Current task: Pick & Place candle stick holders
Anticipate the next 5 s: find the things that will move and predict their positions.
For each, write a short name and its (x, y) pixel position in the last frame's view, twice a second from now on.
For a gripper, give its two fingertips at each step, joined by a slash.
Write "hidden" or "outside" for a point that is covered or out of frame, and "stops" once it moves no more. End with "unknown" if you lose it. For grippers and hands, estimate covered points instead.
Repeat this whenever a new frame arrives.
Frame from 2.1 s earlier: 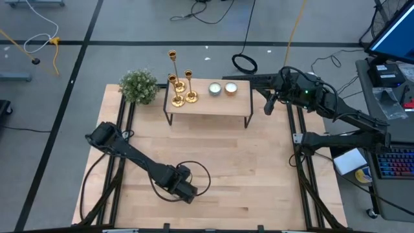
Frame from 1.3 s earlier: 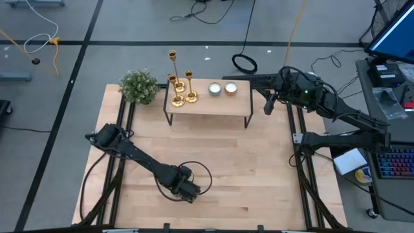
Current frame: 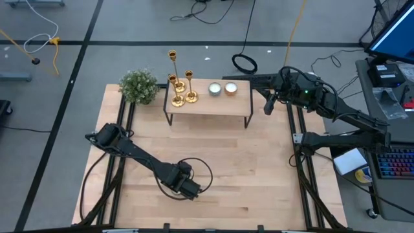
robot's left gripper: (172, 180)/(182, 187) (171, 184)/(181, 192) (170, 182)/(180, 190) (168, 182)/(177, 190) (168, 182)/(177, 191) (169, 179)/(178, 188) (174, 174)/(182, 182) (170, 168)/(178, 177) (177, 168)/(185, 178) (176, 167)/(186, 180) (168, 176)/(177, 185)

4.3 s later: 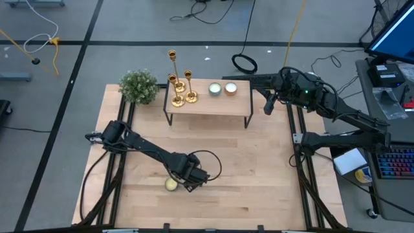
robot's left gripper: (177, 168)/(185, 179) (172, 175)/(181, 185) (167, 178)/(177, 187) (166, 176)/(177, 187) (164, 180)/(175, 191) (161, 178)/(173, 189) (165, 183)/(174, 192) (168, 175)/(178, 183) (192, 127)/(203, 135) (215, 105)/(225, 114) (218, 99)/(229, 106)

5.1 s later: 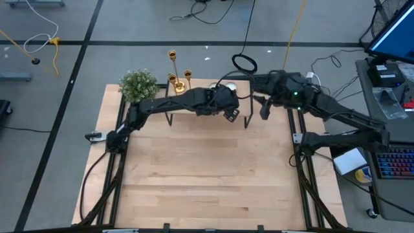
robot's left gripper: (218, 99)/(229, 107) (220, 103)/(230, 113) (220, 100)/(229, 110) (222, 96)/(231, 107) (221, 95)/(231, 105) (223, 94)/(232, 105) (223, 95)/(232, 106) (223, 97)/(231, 106) (213, 118)/(218, 125) (206, 128)/(207, 130) (201, 123)/(201, 123)
robot's right gripper: (250, 94)/(252, 90) (242, 98)/(244, 94) (235, 98)/(238, 89) (230, 96)/(232, 90) (228, 98)/(231, 93) (227, 100)/(229, 95) (225, 99)/(227, 94) (226, 96)/(227, 95) (238, 98)/(238, 98) (242, 97)/(242, 97) (239, 99)/(239, 99)

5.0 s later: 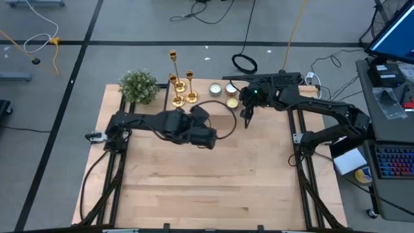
yellow candle in dark tin: (232, 104) (230, 106) (229, 106) (228, 104) (227, 104) (227, 104) (223, 103) stops
robot's left gripper: (201, 123)/(201, 123) (192, 114)/(193, 114) (188, 112)/(188, 112) (188, 113)/(188, 113) (179, 111)/(179, 111) (171, 113)/(171, 113) (166, 115)/(166, 115) (163, 116)/(163, 116) (159, 121)/(159, 121) (157, 124)/(157, 124) (159, 134)/(159, 134)
robot's right gripper: (239, 99)/(239, 99) (236, 100)/(236, 100) (235, 94)/(235, 94) (234, 105)/(234, 105) (231, 103)/(231, 103) (236, 106)/(236, 106) (229, 107)/(229, 107) (237, 103)/(237, 103) (254, 109)/(254, 109) (264, 114)/(264, 114) (272, 115)/(272, 115)

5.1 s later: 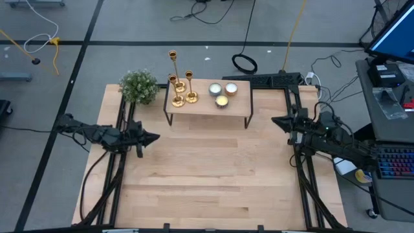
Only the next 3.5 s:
robot's right gripper: (271, 118)/(271, 118) (264, 127)/(264, 127) stops

